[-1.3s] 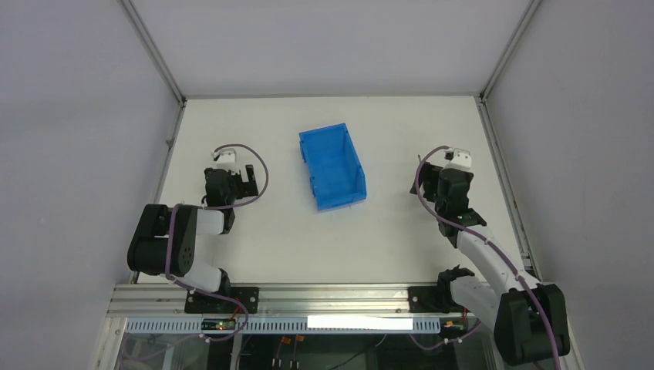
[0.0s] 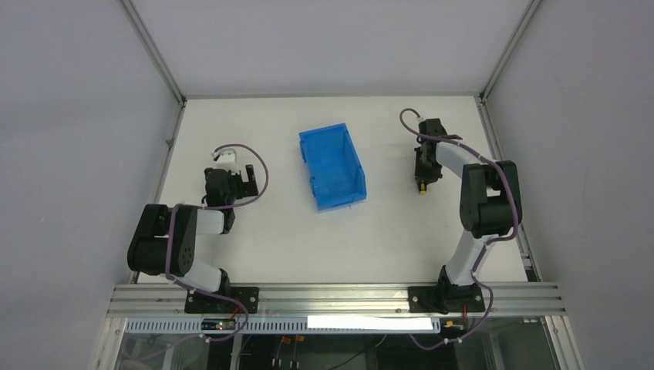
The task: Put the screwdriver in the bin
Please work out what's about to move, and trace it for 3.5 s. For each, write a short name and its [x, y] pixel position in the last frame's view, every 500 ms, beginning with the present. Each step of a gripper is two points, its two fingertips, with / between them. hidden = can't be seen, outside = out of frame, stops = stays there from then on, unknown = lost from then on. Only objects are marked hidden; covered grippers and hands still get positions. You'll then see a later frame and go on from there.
black and yellow screwdriver: [421, 176] [420, 154] [378, 134] [342, 149] [333, 171] [332, 177] stops
right gripper: [418, 181]/[426, 181] [416, 160]/[425, 160] [375, 142]/[384, 140] [340, 158]/[349, 154] [332, 178]/[340, 175] [327, 180]/[342, 175] [324, 166]/[346, 159] [360, 141]/[383, 139]

